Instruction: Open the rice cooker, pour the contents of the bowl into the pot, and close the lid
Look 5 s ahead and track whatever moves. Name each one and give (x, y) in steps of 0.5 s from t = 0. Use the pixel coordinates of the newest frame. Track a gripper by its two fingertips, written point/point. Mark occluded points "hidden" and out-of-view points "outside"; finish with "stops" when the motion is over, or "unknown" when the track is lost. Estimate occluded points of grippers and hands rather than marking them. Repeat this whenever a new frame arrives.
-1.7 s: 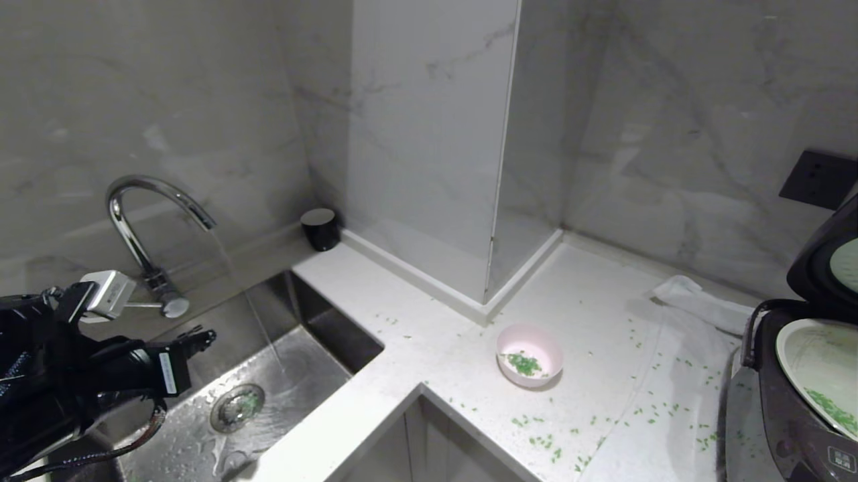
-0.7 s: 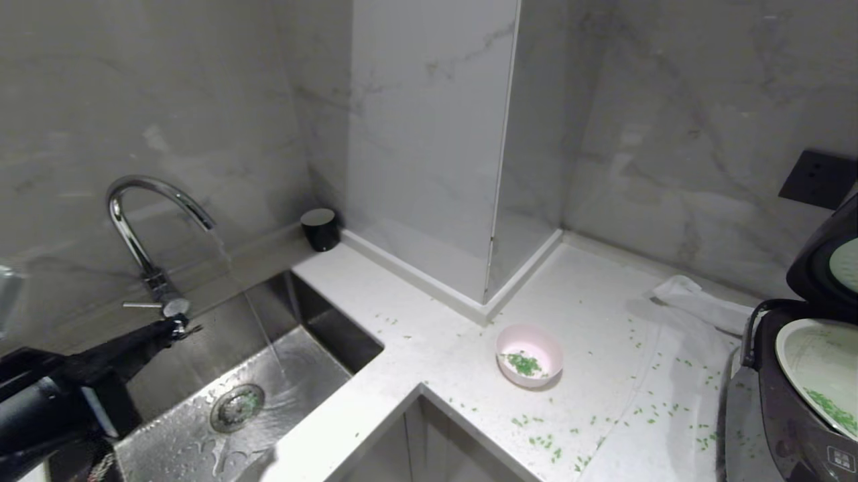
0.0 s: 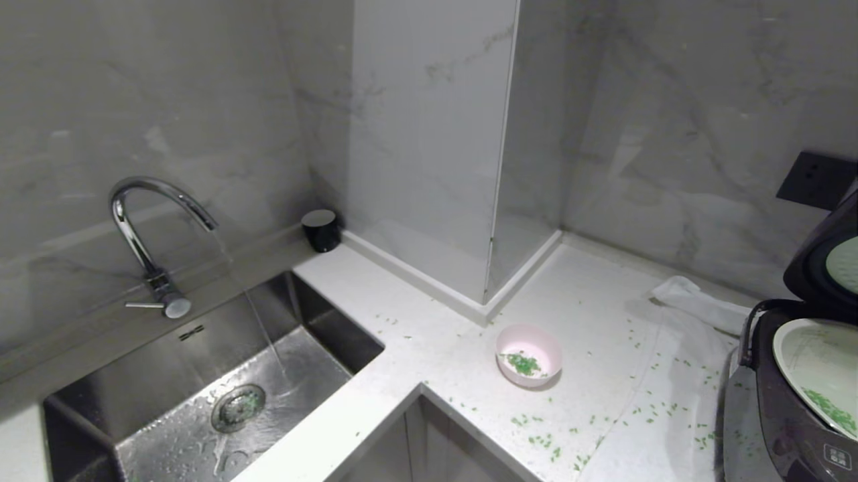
pink bowl with green bits: (530, 356) (530, 356) (530, 356) (530, 356) (530, 356) (530, 356) (528, 355) (524, 354) (509, 354) (491, 355) (475, 355)
robot's right gripper: outside (783, 340)/(784, 340) (608, 346)/(609, 345) (542, 382)/(553, 379) (503, 385)/(539, 374) (477, 372)/(521, 359) (459, 364)/(505, 354) (449, 367)/(497, 355) (432, 360)/(482, 351) (411, 364)/(462, 355) (390, 360)/(443, 352)

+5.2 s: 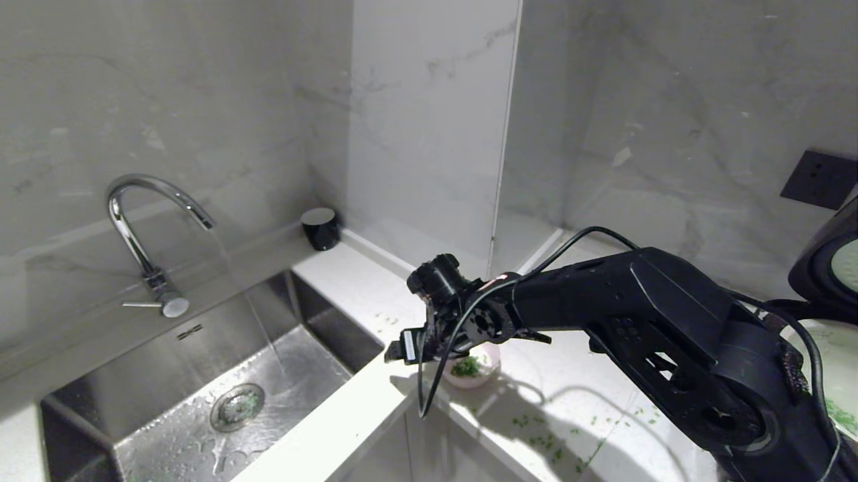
robot's right gripper: (385, 360)/(438, 352) (387, 349)/(441, 343) (418, 296)/(477, 296) (584, 266)/(652, 272) (741, 250)/(827, 258) outside outside outside outside outside outside

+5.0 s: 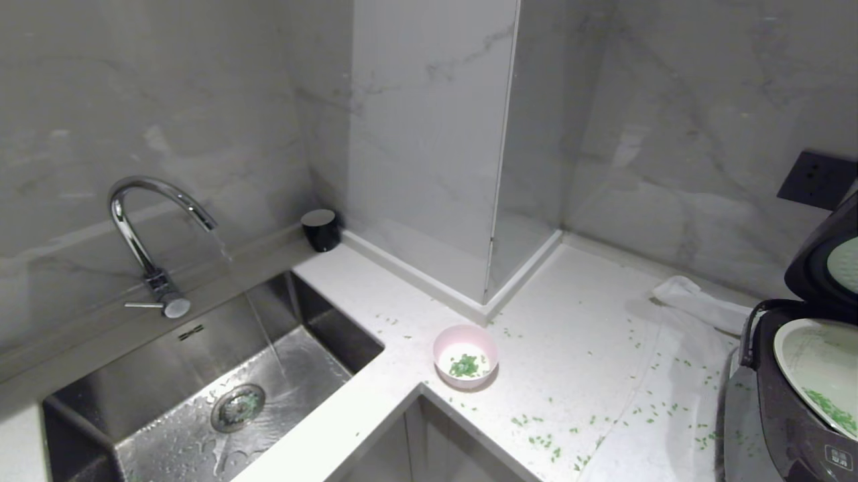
robot's left gripper: outside outside (75, 326)/(78, 326) (313, 263)/(315, 263) (401, 303)/(414, 302) (402, 329)/(442, 327) (410, 352)/(459, 352) (423, 358)/(464, 360) (443, 360)/(445, 361) (439, 364)/(441, 364) (424, 344)/(426, 344)

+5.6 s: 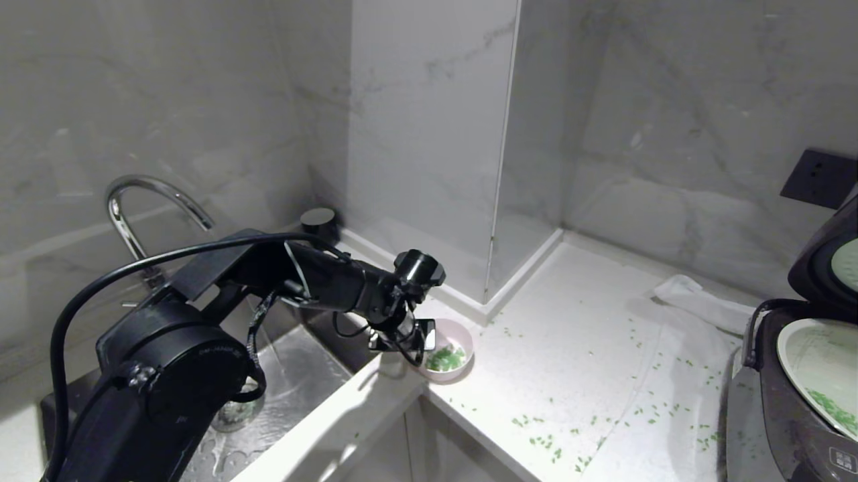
pink bowl with green bits: (442, 351) (442, 351) (445, 355) (440, 356) (414, 342) (394, 330) (369, 335) (332, 334) (299, 328) (267, 320) (249, 315)
robot's left gripper: (403, 345)/(422, 344) (396, 354)/(436, 355) (413, 358)/(421, 358) (410, 356)/(412, 356) (384, 338)/(387, 338) (367, 331)/(370, 331) (344, 339)/(347, 338) (309, 345)/(312, 344) (254, 341)/(256, 339) (224, 335)/(227, 333) (224, 327)/(227, 326)

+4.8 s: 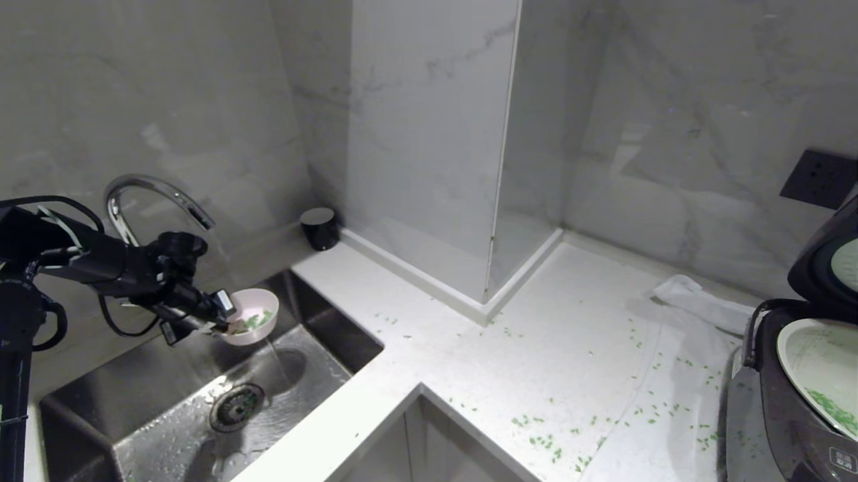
pink bowl with green bits: (248, 316) (247, 311) (245, 309) (246, 313) (247, 312) (247, 312) (247, 312) (247, 313) (247, 312) (258, 322) (285, 320)
robot's left gripper: (224, 329)/(226, 328) (223, 324)/(225, 322) (222, 323)/(225, 322) (224, 326)/(226, 325) (224, 327)/(227, 325) (224, 327)/(227, 325) (224, 326)/(227, 325) (225, 327)/(227, 326) (226, 327)/(228, 326) (233, 337)/(235, 335) (258, 337)/(261, 335)

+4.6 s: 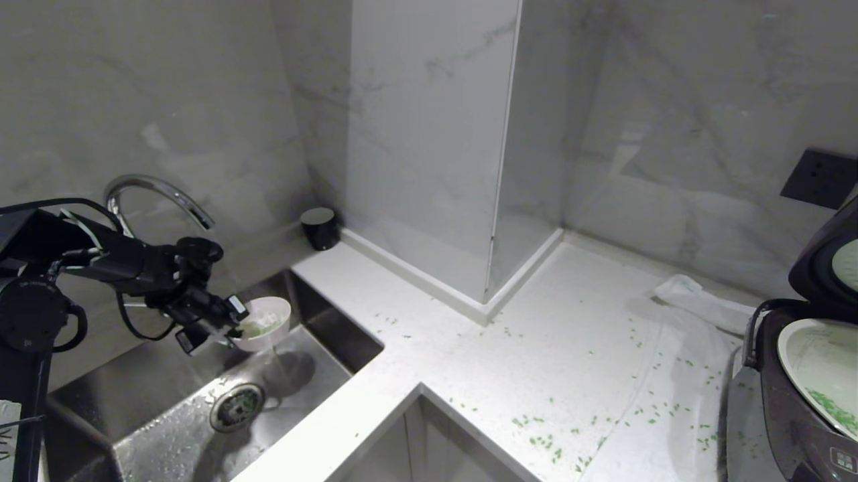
pink bowl with green bits: (260, 324) (291, 319) (339, 316) (384, 323) (423, 335) (448, 350) stops
robot's left gripper: (238, 339)/(240, 337) (265, 334)/(267, 333) (316, 326)/(318, 325) (371, 327)/(374, 326) (399, 341)/(402, 340) (421, 352)/(424, 351) (426, 356)/(428, 355) (413, 356)/(438, 348) (392, 344)/(436, 329) (337, 327)/(390, 304) (251, 336)/(310, 304)

